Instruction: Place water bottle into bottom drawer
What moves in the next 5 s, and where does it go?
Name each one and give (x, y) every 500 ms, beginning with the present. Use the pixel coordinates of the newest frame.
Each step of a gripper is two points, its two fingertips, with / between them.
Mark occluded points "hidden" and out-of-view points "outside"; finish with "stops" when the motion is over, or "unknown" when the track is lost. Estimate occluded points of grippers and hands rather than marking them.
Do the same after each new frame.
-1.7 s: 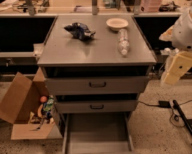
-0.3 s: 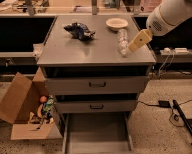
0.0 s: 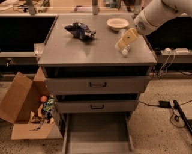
clear plastic water bottle: (123, 42) (123, 42) (123, 42) (123, 42) (123, 42) (123, 42) (121, 41) (119, 40) (125, 34) (133, 29) (133, 34)
robot gripper: (117, 48)/(134, 34) (116, 47)/(134, 35) (115, 45)/(133, 33) (113, 41)/(132, 32) (112, 42)/(132, 35) (111, 45)/(132, 40) (113, 46)/(127, 41) (116, 45)/(123, 40) (122, 40)/(129, 35) (130, 36)/(136, 31) (131, 42)/(138, 36)

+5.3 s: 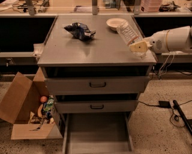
clear plastic water bottle: (132, 39) (131, 63) (130, 88) (130, 92) (128, 105) (125, 127) (121, 140) (121, 141) (118, 139) (115, 138) (112, 138)
robot gripper: (130, 48)/(137, 42) (130, 73)/(136, 65) (131, 97)/(136, 89) (130, 101)/(136, 93) (129, 114)/(134, 106) (127, 134)/(131, 127) (123, 146)/(127, 139) (122, 148)/(126, 140) (119, 146)/(123, 139) (115, 143)/(119, 136) (113, 143)/(117, 136)

